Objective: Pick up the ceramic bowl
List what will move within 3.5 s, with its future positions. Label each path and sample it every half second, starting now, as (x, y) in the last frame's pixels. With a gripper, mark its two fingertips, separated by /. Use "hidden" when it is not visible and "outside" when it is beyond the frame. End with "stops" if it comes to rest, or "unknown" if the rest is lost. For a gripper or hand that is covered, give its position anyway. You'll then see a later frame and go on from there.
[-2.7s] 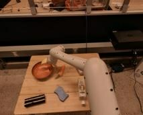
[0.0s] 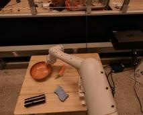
orange ceramic bowl: (41, 71) (39, 68) (39, 66) (39, 65) (39, 65) (40, 65) stops
robot's right gripper: (49, 65)/(44, 64) (47, 65)/(46, 64) (47, 64)/(47, 64) (48, 64)/(47, 64) (48, 63)/(47, 63) (50, 62)/(49, 62) stops

